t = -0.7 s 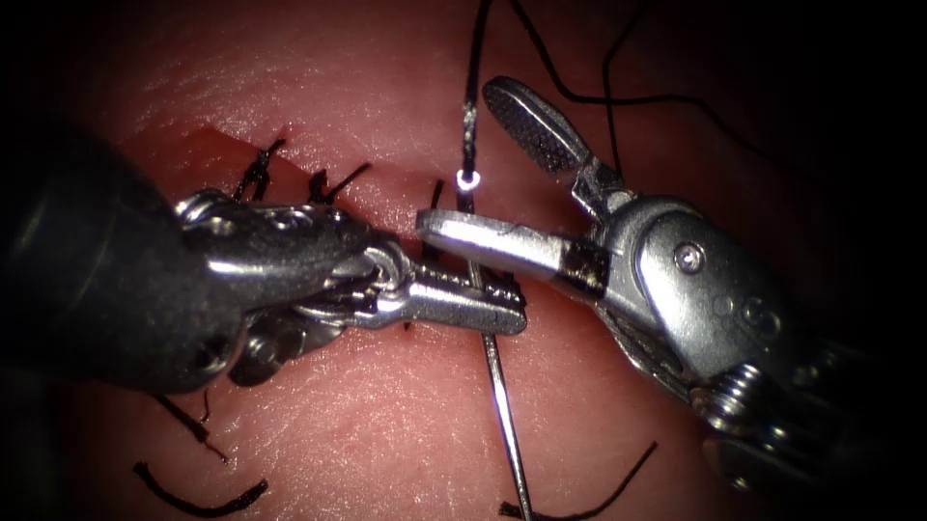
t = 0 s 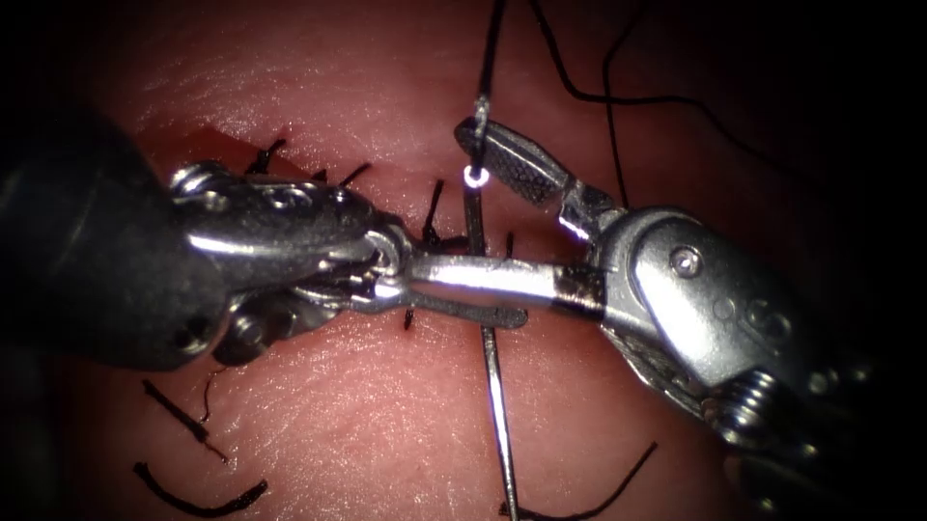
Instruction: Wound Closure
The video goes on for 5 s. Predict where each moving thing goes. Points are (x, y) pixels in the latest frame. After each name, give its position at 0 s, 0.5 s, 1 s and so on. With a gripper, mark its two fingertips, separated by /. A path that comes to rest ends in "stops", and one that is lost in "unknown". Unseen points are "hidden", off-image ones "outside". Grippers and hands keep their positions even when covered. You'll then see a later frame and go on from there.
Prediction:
curved metal suture needle: (487, 327) (483, 334) (479, 342) (491, 334) (503, 326) (524, 301) (555, 256) (562, 236) (543, 237) (520, 258) (504, 263)
black suture thread: (594, 75) (594, 81) (594, 87) (611, 115) (627, 143) (640, 174) (646, 204) (646, 210) (646, 210) (646, 210) (626, 181)
left gripper: (516, 298)/(526, 317) (514, 287)/(524, 305) (513, 275)/(521, 294) (506, 254)/(523, 311) (499, 234)/(525, 328) (489, 224)/(520, 339) (473, 225)/(508, 335) (463, 214)/(518, 325) (498, 240)/(566, 363) (514, 298)/(523, 330) (520, 297)/(523, 320)
right gripper: (459, 129)/(411, 269) (458, 137)/(417, 267) (458, 145)/(423, 265) (469, 156)/(446, 246) (481, 167)/(469, 227) (509, 153)/(502, 194) (556, 111)/(547, 146) (576, 104)/(563, 129) (559, 106)/(540, 132) (559, 135)/(537, 164) (569, 100)/(519, 172)

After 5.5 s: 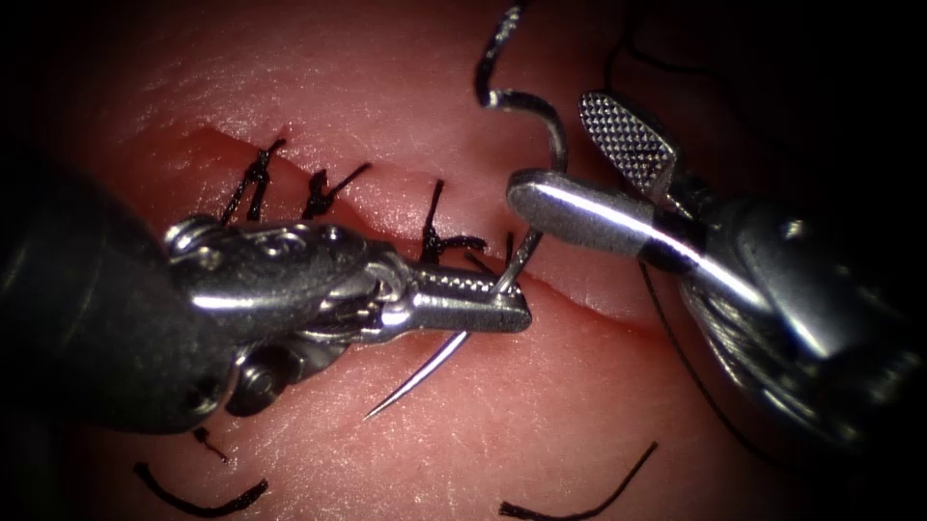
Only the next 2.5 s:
curved metal suture needle: (504, 260) (503, 258) (507, 255) (518, 252) (549, 248) (580, 244)
black suture thread: (623, 174) (620, 166) (624, 166) (629, 170) (637, 188) (644, 206)
left gripper: (521, 294)/(529, 318) (520, 279)/(530, 304) (519, 275)/(529, 301) (510, 267)/(526, 304) (469, 239)/(511, 324) (428, 211)/(495, 345)
right gripper: (585, 97)/(510, 187) (549, 95)/(455, 188) (534, 111)/(476, 168) (529, 123)/(500, 151) (565, 122)/(537, 148) (601, 120)/(573, 145)

